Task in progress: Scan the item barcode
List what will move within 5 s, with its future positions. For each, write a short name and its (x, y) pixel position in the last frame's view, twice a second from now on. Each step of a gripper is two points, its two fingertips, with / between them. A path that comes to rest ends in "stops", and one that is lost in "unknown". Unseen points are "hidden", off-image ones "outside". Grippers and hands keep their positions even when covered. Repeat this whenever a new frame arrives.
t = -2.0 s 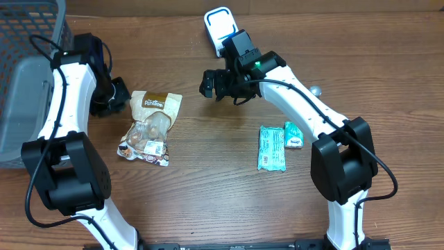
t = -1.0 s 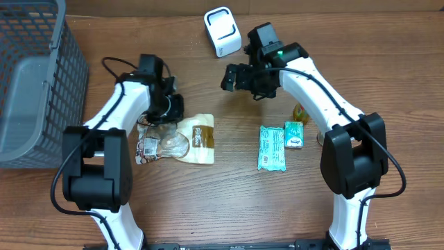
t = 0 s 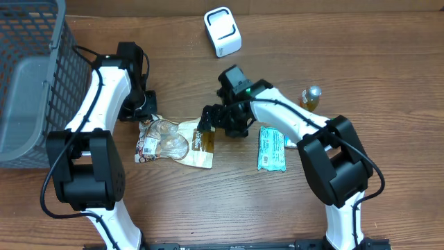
beige and clear snack pouch: (176, 142) (182, 144) (181, 143) (179, 143) (179, 143) (194, 132) (195, 87) (192, 37) (204, 20) (216, 4) (213, 8)
robot's left gripper: (145, 120)/(145, 120) (150, 136)/(150, 136) (150, 136)/(150, 136) (150, 134)/(150, 134) (150, 131)/(150, 131) (113, 98)/(143, 88) stops
robot's right gripper: (200, 130)/(225, 135) (190, 127)/(210, 133) (181, 132)/(199, 137) (187, 136)/(192, 137) (187, 139)/(188, 139) (197, 126)/(197, 126) (197, 82)/(197, 82) (202, 37)/(202, 37) (204, 10)/(204, 10) (217, 6)/(217, 6) (216, 19)/(216, 19)

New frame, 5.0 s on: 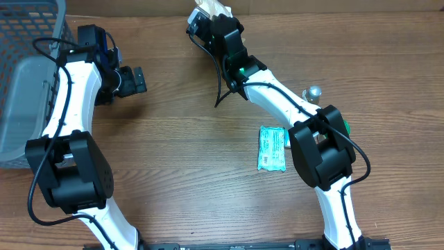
beige and clear snack pouch: (213, 8) (208, 8) (208, 13) (219, 87) (239, 116) (246, 118) (245, 116) stops
robot's left gripper: (113, 98)/(144, 88) (113, 98)/(144, 88) (113, 98)/(144, 88) (113, 98)/(144, 88) (113, 98)/(144, 88) (113, 98)/(144, 88) (113, 98)/(144, 88) (113, 98)/(144, 88) (113, 98)/(144, 88) (134, 95)/(166, 89) (137, 69)/(175, 68)
robot's right gripper: (216, 19)/(216, 19) (210, 24)/(210, 24) (214, 25)/(214, 25) (221, 87)/(221, 87) (226, 105)/(242, 102) (232, 91)/(264, 82) (233, 82)/(266, 73) stops

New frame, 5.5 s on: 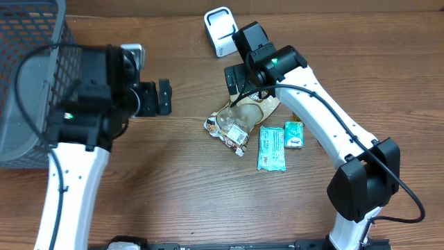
robot's left gripper: (130, 92)/(170, 91) (138, 92)/(173, 94) (127, 118)/(161, 119) (127, 141)/(160, 140) (123, 147)/(158, 148) (120, 145)/(157, 147) stops
robot's right gripper: (234, 81)/(267, 73) (234, 81)/(267, 73) (234, 81)/(267, 73) (234, 81)/(267, 73) (234, 81)/(267, 73) (234, 81)/(267, 73) (234, 81)/(267, 73) (234, 81)/(267, 73) (250, 67)/(286, 63) (295, 94)/(330, 93) (317, 127)/(352, 124)

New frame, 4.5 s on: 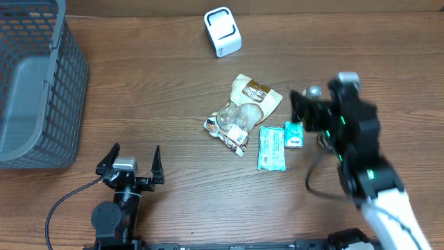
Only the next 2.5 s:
robot's right gripper: (295, 94)/(330, 93) (317, 127)/(352, 124) (318, 137)/(354, 132) (313, 142)/(349, 137) stops

